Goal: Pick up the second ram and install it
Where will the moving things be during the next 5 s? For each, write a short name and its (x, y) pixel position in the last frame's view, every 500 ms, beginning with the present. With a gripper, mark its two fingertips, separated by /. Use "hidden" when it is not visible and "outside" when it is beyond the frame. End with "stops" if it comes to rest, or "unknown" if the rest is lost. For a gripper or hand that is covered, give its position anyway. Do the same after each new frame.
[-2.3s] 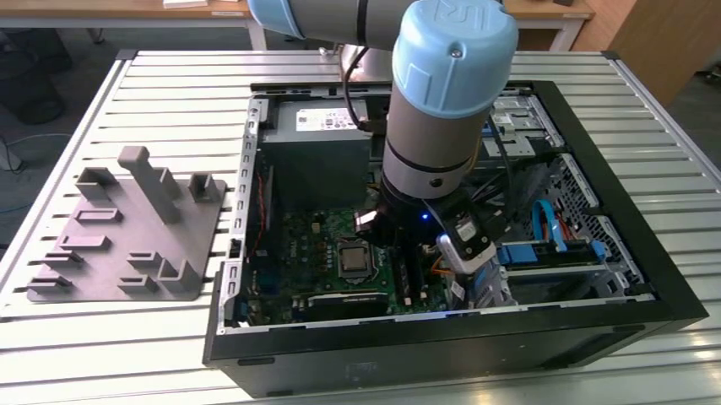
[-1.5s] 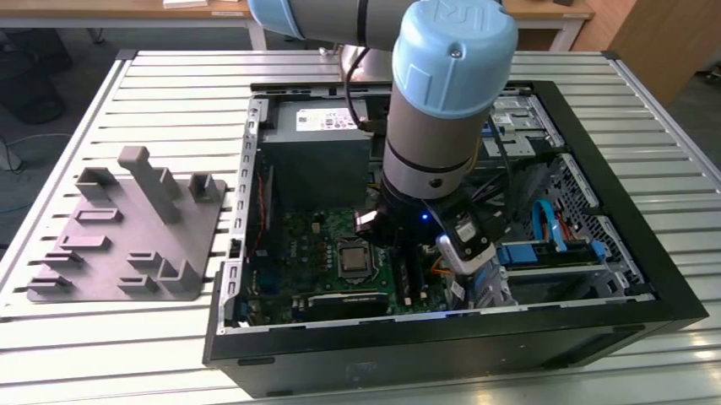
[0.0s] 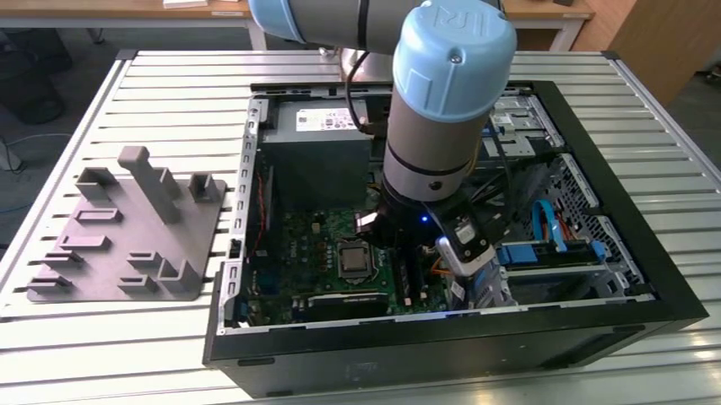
gripper: (404, 258)/(401, 258) (404, 258)/(401, 258) (404, 258)/(401, 258) (407, 258)/(399, 258) (407, 255)/(399, 255) (409, 249)/(401, 249) (407, 242)/(407, 242) (407, 241)/(407, 241) (407, 241)/(407, 241) (407, 241)/(407, 241) (406, 234)/(406, 234)

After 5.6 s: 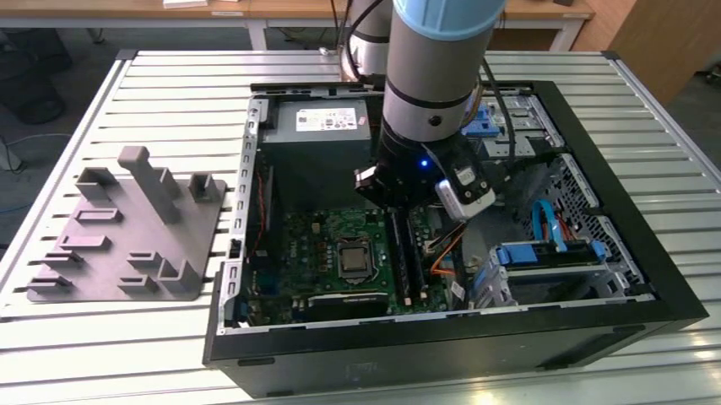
gripper: (402, 220)/(402, 220) (400, 216)/(400, 216) (399, 218)/(399, 218) (399, 220)/(399, 220) (399, 219)/(399, 220) (399, 221)/(399, 221) (400, 217)/(400, 217) (401, 220)/(401, 220) (403, 233)/(403, 233) (405, 246)/(404, 246) (406, 260)/(406, 260)

